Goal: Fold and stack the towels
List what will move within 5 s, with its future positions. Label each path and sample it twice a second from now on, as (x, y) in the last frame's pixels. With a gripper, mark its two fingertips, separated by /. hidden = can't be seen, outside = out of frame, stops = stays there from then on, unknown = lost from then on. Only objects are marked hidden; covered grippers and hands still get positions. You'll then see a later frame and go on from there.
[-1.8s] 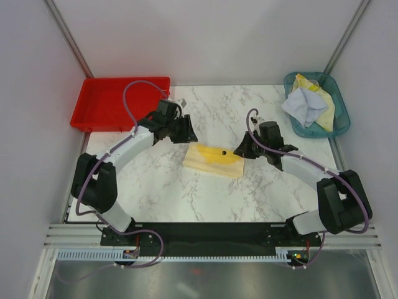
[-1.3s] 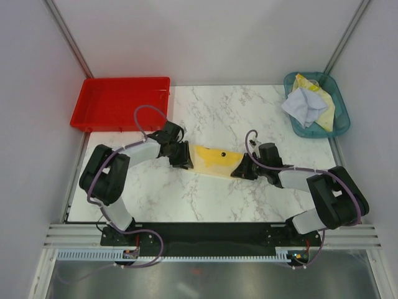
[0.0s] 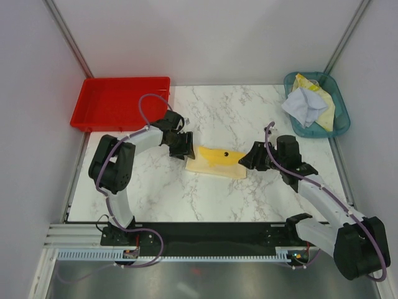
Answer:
folded yellow towel: (216, 163) (213, 154) (210, 145) (178, 117) (147, 104) (143, 106) (139, 109) stops
pale blue towel: (305, 107) (305, 107) (305, 107) (305, 107) (305, 107) (305, 107) (305, 107) (305, 107) (304, 108) (276, 121) (243, 136)
robot's left gripper: (185, 159)/(194, 158) (196, 160)/(196, 160) (191, 134)/(191, 134) (159, 106)/(159, 106) (125, 102)/(125, 102) (116, 112)/(119, 111) (112, 104)/(128, 101) (165, 120)/(183, 119) (175, 138)/(191, 137) (176, 135)/(192, 135) (171, 131)/(187, 130)
robot's right gripper: (239, 162)/(246, 162) (240, 162)/(248, 162) (242, 157)/(251, 157) (242, 155)/(252, 154) (239, 155)/(255, 154) (239, 154)/(255, 154) (243, 135)/(260, 138) (287, 95)/(306, 103) (291, 100)/(303, 106) (312, 80)/(312, 80) (249, 112)/(249, 112)

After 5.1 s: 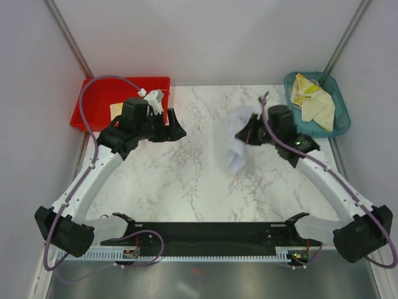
pale blue towel: (239, 138) (228, 157) (220, 168) (221, 145) (219, 135) (214, 153) (212, 161) stops
robot's left gripper: (170, 134)/(186, 133) (172, 147)/(187, 145) (160, 151)/(174, 146) (159, 147)/(173, 141) (156, 148)/(170, 141) (171, 157)/(185, 155) (179, 157)/(193, 154) (205, 133)/(215, 136) (220, 129)/(223, 135) (217, 139)/(220, 145) (217, 139)/(220, 146)
robot's right gripper: (238, 135)/(238, 135) (223, 151)/(236, 150) (204, 149)/(214, 145) (215, 121)/(215, 121) (200, 177)/(203, 174) (217, 136)/(224, 135) (225, 143)/(231, 142) (233, 172)/(240, 172) (237, 186)/(244, 187) (232, 186)/(239, 187) (233, 185)/(240, 186)

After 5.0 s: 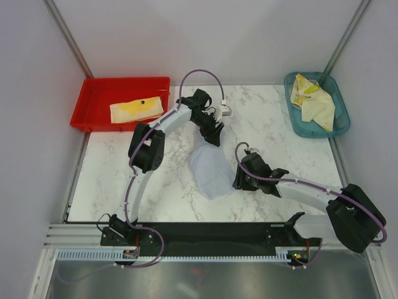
pale blue towel: (212, 161) (210, 165) (215, 153) (215, 145) stops
robot's left gripper: (217, 139)/(220, 146) (220, 148)/(221, 150) (220, 145)/(220, 145) (216, 114)/(216, 114) (204, 153)/(204, 153) (195, 138)/(195, 138) (196, 135)/(196, 135) stops
robot's right gripper: (233, 185)/(240, 186) (230, 186)/(235, 186) (236, 179)/(236, 179) (242, 152)/(242, 152) (231, 169)/(238, 168) (231, 144)/(242, 140) (231, 141)/(238, 137) (228, 143)/(233, 139) (231, 150)/(234, 147) (232, 151)/(234, 150) (236, 151)/(236, 151)

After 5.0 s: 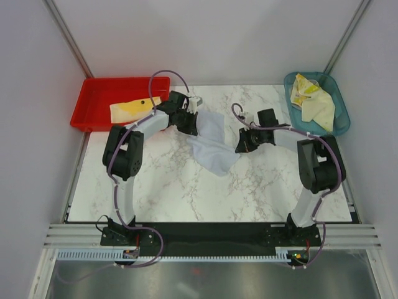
pale blue towel: (213, 144) (217, 117) (221, 129) (227, 137) (220, 140) (217, 137) (218, 147) (218, 151) (218, 153) stops
robot's left gripper: (197, 134)/(197, 134) (194, 101)/(194, 101) (197, 110)/(197, 110) (196, 83)/(196, 83) (197, 85)/(197, 85) (198, 93)/(198, 93) (198, 121)/(198, 121) (196, 143)/(196, 143) (195, 150)/(195, 150) (195, 160)/(195, 160) (197, 153)/(197, 153)
robot's right gripper: (236, 151)/(236, 151) (248, 106)/(248, 106) (266, 101)/(266, 101) (266, 77)/(266, 77) (243, 86)/(243, 86) (240, 94)/(240, 94) (244, 113)/(244, 113) (242, 136)/(242, 136) (243, 144)/(243, 144) (243, 157)/(243, 157) (244, 142)/(244, 142)

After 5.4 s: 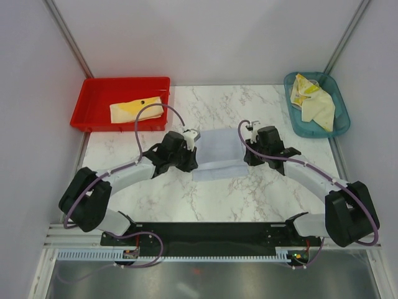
robot's left gripper: (196, 165)/(197, 166) (191, 166)/(198, 169) (195, 173)/(201, 175) (180, 143)/(188, 142) (201, 139)/(205, 139) (200, 139)/(204, 139) (200, 133)/(204, 133) (200, 136)/(204, 136) (199, 132)/(205, 133) (193, 125)/(199, 127) (196, 129)/(201, 131)
robot's right gripper: (245, 159)/(246, 159) (246, 159)/(251, 159) (245, 170)/(250, 171) (251, 178)/(252, 178) (248, 150)/(248, 150) (245, 139)/(245, 139) (243, 135)/(243, 135) (244, 133)/(244, 133) (244, 138)/(246, 138) (244, 127)/(250, 127) (244, 131)/(249, 130)

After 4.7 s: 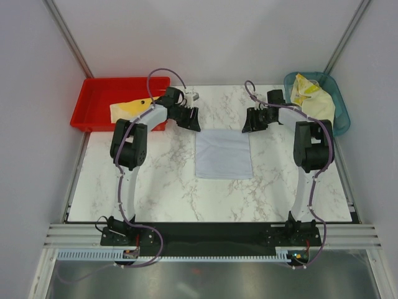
pale blue towel: (224, 154) (224, 154) (225, 151) (226, 145) (227, 145) (228, 146) (228, 147) (228, 145) (228, 147) (228, 151) (228, 156)
robot's left gripper: (194, 129)/(200, 131) (197, 129)/(201, 131) (200, 131)/(200, 131) (201, 125)/(201, 125) (202, 124)/(202, 124) (202, 125)/(202, 125) (202, 130)/(202, 130) (205, 122)/(205, 122) (207, 125)/(207, 125) (203, 135)/(203, 135) (204, 149)/(204, 149)
robot's right gripper: (243, 131)/(249, 131) (244, 132)/(248, 131) (246, 131)/(246, 131) (248, 120)/(248, 120) (251, 125)/(251, 125) (254, 120)/(254, 120) (255, 124)/(255, 124) (255, 123)/(255, 123) (256, 129)/(256, 129) (255, 136)/(255, 136) (255, 145)/(255, 145)

